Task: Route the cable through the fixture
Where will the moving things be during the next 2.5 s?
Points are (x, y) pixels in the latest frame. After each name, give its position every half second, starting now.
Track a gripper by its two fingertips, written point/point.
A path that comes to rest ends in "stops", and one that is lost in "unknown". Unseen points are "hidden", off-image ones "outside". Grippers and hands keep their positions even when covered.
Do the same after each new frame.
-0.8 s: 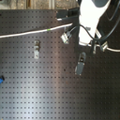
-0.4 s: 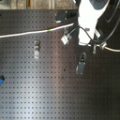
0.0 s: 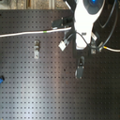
white cable with colored markers: (62, 29) (61, 33) (60, 33) (60, 32) stops
robot's right gripper: (78, 30)/(78, 29) (74, 36)/(74, 34) (65, 35)/(66, 34) (61, 34)/(61, 33) (61, 33)/(61, 32) (60, 33)/(60, 31)

